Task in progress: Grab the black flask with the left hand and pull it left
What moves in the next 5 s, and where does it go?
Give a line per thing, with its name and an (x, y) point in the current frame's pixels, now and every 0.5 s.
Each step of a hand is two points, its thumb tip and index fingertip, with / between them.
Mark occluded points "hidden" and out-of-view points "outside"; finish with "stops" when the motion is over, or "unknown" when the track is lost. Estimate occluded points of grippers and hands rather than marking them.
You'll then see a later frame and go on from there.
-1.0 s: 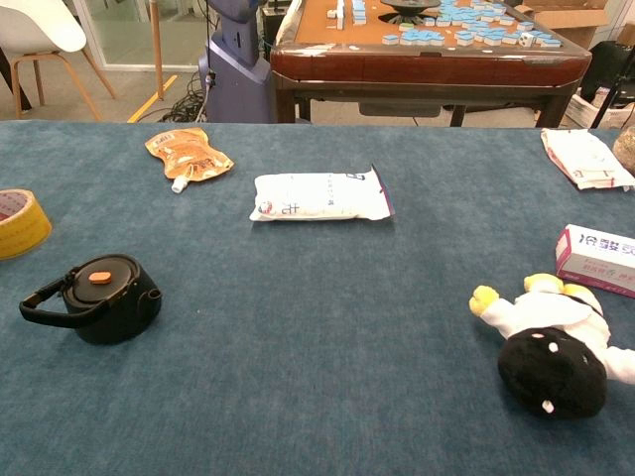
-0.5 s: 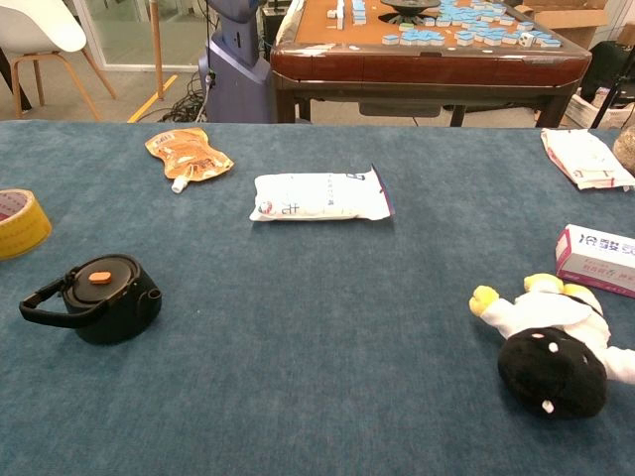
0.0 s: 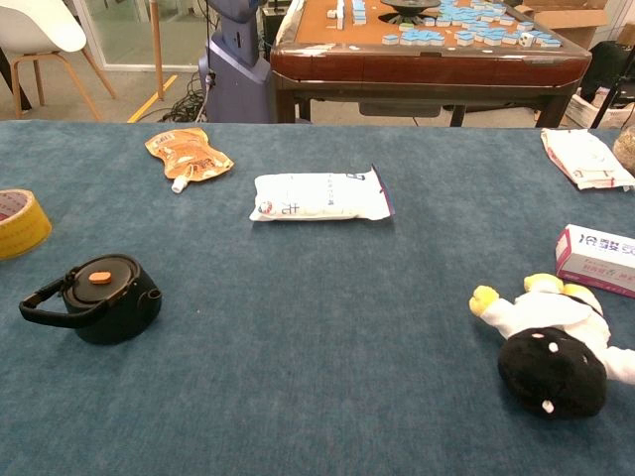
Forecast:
black kettle with orange lid knob: (104, 299) (104, 299) (104, 299) (104, 299) (102, 298) (94, 292) (94, 292) (94, 292) (94, 292) (91, 295) (89, 297)
five-fingered robot hand: outside (8, 266)/(53, 192) (78, 276)/(115, 198) (133, 302)/(175, 213) (118, 317)/(165, 230) (75, 311)/(120, 229) (69, 306)/(86, 251) (62, 327)/(69, 282) (59, 342)/(60, 300) (61, 352)/(54, 313) (63, 365)/(47, 328)

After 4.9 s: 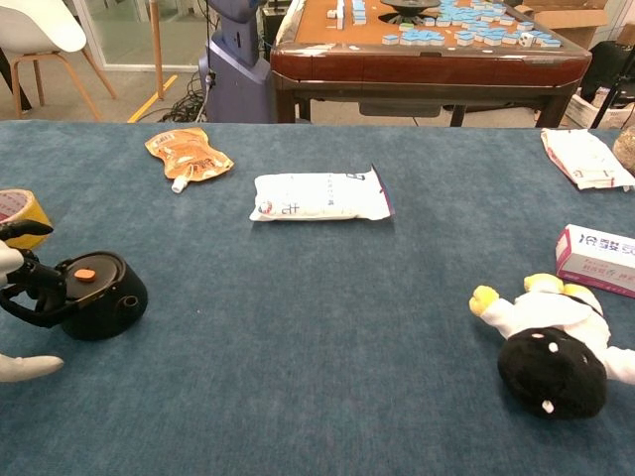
black kettle with orange lid knob: (89, 297) (88, 301) (88, 305) (92, 303) (87, 297) (49, 266) (35, 254) (32, 250) (31, 249) (34, 252) (35, 255)
five-fingered robot hand: (62, 363)/(48, 325) (69, 371)/(44, 340) (86, 357)/(42, 340) (110, 301)/(71, 297) (114, 243)/(67, 251) (80, 193)/(42, 211) (62, 195)/(22, 203) (53, 182)/(15, 196) (53, 178)/(14, 193) (53, 183)/(16, 197) (54, 187)/(18, 200)

